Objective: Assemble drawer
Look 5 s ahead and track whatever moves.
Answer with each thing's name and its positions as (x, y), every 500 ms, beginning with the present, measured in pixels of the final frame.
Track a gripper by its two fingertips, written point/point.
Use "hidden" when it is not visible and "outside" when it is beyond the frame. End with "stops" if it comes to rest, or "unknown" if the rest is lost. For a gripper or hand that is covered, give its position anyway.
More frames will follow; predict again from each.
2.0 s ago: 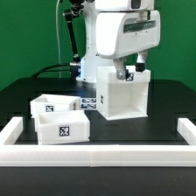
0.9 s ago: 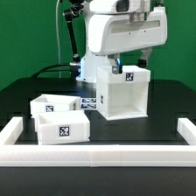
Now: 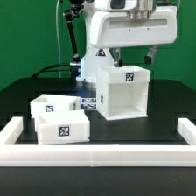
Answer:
white drawer housing: (123, 92) (123, 92) (123, 92) (123, 92) (123, 92) (122, 93) (122, 93) (124, 100) (129, 109) (133, 115) (134, 115)
gripper: (121, 66)/(146, 64) (126, 64)/(149, 62) (129, 65)/(151, 63) (131, 73)/(152, 71) (134, 74)/(147, 73) (140, 74)/(142, 74) (140, 74)/(142, 74) (145, 78)/(147, 78) (152, 87)/(154, 86) (159, 93)/(161, 92) (161, 92)/(163, 92)

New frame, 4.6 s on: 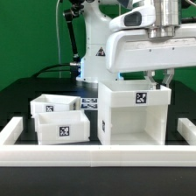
white drawer housing: (134, 116) (135, 115) (135, 115) (144, 112) (152, 111) (164, 112) (167, 116) (170, 118) stops
gripper: (159, 92)/(161, 92) (161, 92)/(163, 91) (164, 92)/(166, 92) (167, 93)/(170, 93) (169, 91)/(172, 91) (169, 91)/(170, 91) (175, 98)/(176, 97) (178, 102)/(179, 102) (173, 101)/(187, 100) (154, 78)/(182, 70) (149, 71)/(179, 61)

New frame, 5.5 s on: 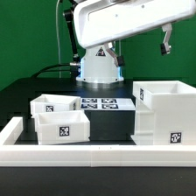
white drawer with knob: (62, 127) (62, 127) (62, 127) (62, 127) (62, 127) (62, 127) (62, 127) (62, 126) (62, 125) (65, 126) (69, 126)
gripper: (124, 65)/(160, 55) (96, 65)/(132, 58) (71, 76)/(104, 72) (72, 84)/(103, 79) (63, 113)/(93, 110) (63, 114)/(92, 111) (67, 126)/(96, 123) (69, 127)/(93, 124) (79, 126)/(82, 125) (83, 126)/(85, 125) (84, 126)/(86, 126)

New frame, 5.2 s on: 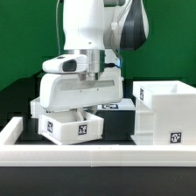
white drawer with knob: (71, 127) (83, 126) (86, 126) (90, 127) (86, 127) (84, 129) (90, 130) (99, 132) (111, 132) (120, 133) (122, 135)
gripper: (84, 126)/(85, 126) (88, 123)/(89, 123) (86, 124)/(87, 123) (90, 124)/(90, 123) (84, 124)/(84, 123) (80, 124)/(80, 123) (83, 124)/(83, 123) (93, 127)/(93, 126) (100, 127)/(100, 126) (106, 128)/(105, 127) (109, 129)/(108, 129)

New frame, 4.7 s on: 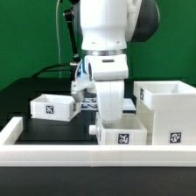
white drawer with knob: (120, 134) (124, 136) (125, 135) (127, 136) (128, 136) (127, 136) stops
gripper: (106, 128)/(105, 127) (109, 131)/(109, 130) (111, 131)/(111, 130) (114, 131)/(114, 130) (116, 131)/(115, 131) (115, 131)/(115, 131) (115, 131)/(115, 130) (115, 132)/(114, 131) stops

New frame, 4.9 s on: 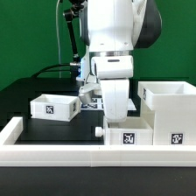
white drawer with knob: (126, 134) (127, 135) (127, 136) (127, 136) (127, 136) (126, 137) (126, 137) (126, 137) (133, 137) (139, 138) (139, 138)
gripper: (114, 132)/(113, 132) (115, 132)/(115, 131) (115, 132)/(115, 131) (115, 132)/(115, 131) (114, 132)/(113, 131) (113, 132)/(113, 132) (112, 133)/(111, 132) (111, 132)/(111, 132) (121, 132)/(121, 132) (124, 133)/(123, 131) (126, 130)/(123, 121)

